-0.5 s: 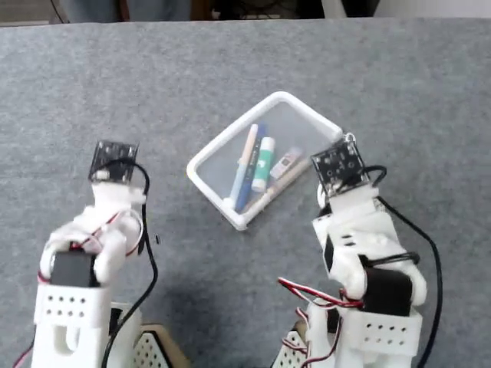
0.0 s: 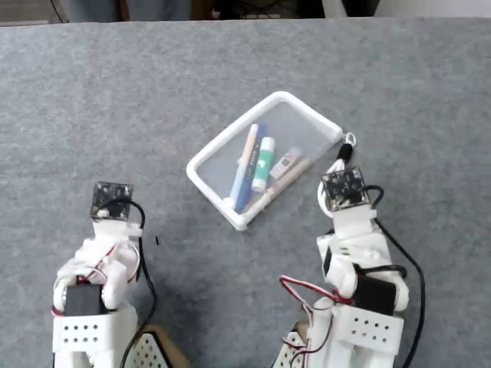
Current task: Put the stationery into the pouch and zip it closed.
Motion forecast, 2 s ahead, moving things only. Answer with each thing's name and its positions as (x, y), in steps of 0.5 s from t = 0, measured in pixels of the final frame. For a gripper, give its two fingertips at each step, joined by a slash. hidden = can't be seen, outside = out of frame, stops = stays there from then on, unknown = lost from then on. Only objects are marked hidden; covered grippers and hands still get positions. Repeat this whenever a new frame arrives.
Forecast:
right gripper: (345, 215)/(339, 216) (350, 228)/(344, 229) (360, 229)/(354, 229) (364, 229)/(357, 229) (364, 229)/(357, 229)

